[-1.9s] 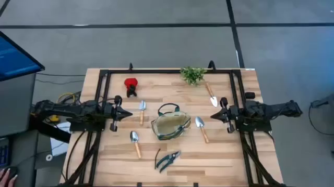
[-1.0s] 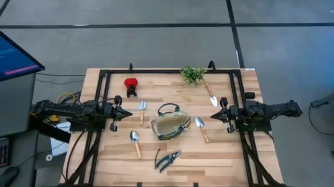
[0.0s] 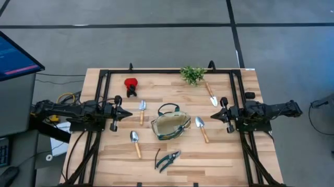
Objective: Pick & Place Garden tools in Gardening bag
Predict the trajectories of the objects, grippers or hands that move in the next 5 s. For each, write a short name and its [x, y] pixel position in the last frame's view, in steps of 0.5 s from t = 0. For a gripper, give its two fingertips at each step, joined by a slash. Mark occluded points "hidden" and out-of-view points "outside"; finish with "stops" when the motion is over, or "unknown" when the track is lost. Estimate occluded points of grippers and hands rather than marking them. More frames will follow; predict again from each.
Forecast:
robot's left gripper: [133, 114]/[133, 114] [133, 114]/[133, 114] [132, 114]/[132, 114] [132, 114]/[132, 114] [132, 114]/[132, 114] [132, 114]/[132, 114] [132, 114]/[132, 114] [134, 114]/[134, 114] [143, 127]/[143, 127] [145, 139]/[145, 139] [151, 155]/[151, 155]

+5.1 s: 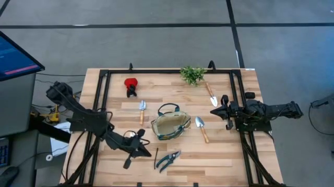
robot's left gripper: [151, 156]/[151, 156] [157, 158]/[156, 160] [157, 156]/[157, 162] [161, 161]/[160, 166] [163, 164]/[163, 169] [162, 166]/[162, 167] [161, 166]/[161, 166] [157, 154]/[157, 154] [160, 158]/[160, 158] [158, 158]/[158, 159] [161, 156]/[163, 163]

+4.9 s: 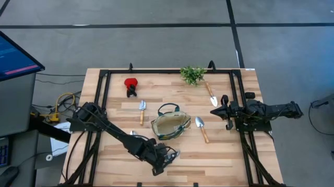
green pruning shears: [168, 161] [168, 161] [168, 161] [167, 163] [164, 154] [170, 133] [176, 118] [173, 119] [167, 121] [166, 125] [165, 125]
robot's left gripper: [161, 156]/[163, 163] [160, 157]/[162, 164] [161, 160]/[162, 163] [160, 162]/[161, 163] [156, 151]/[157, 152] [164, 126]/[165, 128] [170, 114]/[171, 115] [166, 116]/[167, 117] [163, 120]/[163, 121] [164, 121]/[164, 122] [164, 119]/[165, 123]

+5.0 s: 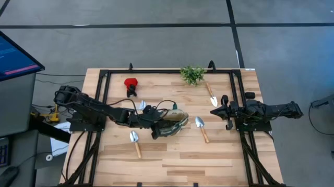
robot's left gripper: [164, 119]/[165, 123] [157, 111]/[158, 114] [152, 119]/[152, 119] [139, 106]/[139, 106] [130, 106]/[130, 106] stops
robot's right gripper: [210, 112]/[210, 112] [211, 111]/[211, 111] [211, 111]/[211, 111] [211, 106]/[211, 106] [213, 96]/[213, 96] [212, 94]/[212, 94] [210, 96]/[210, 96] stops

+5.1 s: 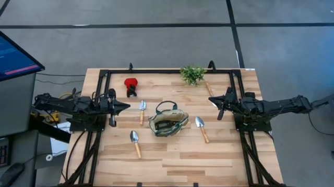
robot's right gripper: [209, 98]/[209, 98] [209, 98]/[209, 98] [209, 98]/[209, 98] [209, 98]/[209, 98] [209, 98]/[209, 98] [209, 96]/[209, 96] [217, 94]/[217, 94] [218, 106]/[220, 105] [215, 106]/[219, 105] [215, 103]/[218, 102] [214, 104]/[216, 103]

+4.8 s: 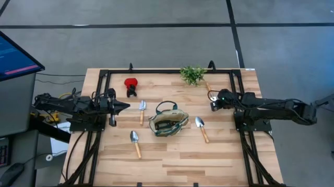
wooden-handled trowel: [212, 95] [209, 97] [206, 98] [202, 100] [211, 99] [205, 96] [196, 89] [190, 92] [182, 94] [173, 95] [162, 94]
robot's left gripper: [130, 105]/[130, 105] [130, 105]/[130, 105] [130, 105]/[130, 105] [130, 105]/[130, 105] [130, 105]/[130, 105] [133, 101]/[133, 101] [148, 96]/[148, 96] [151, 96]/[151, 96] [154, 96]/[154, 98] [157, 95]/[158, 101] [158, 95]/[158, 101]
robot's right gripper: [215, 103]/[217, 103] [214, 104]/[215, 104] [213, 110]/[213, 110] [212, 105]/[212, 105] [221, 105]/[221, 105] [212, 103]/[212, 103] [207, 94]/[207, 94] [201, 95]/[201, 95] [186, 93]/[186, 93] [178, 93]/[178, 93] [176, 91]/[176, 91]

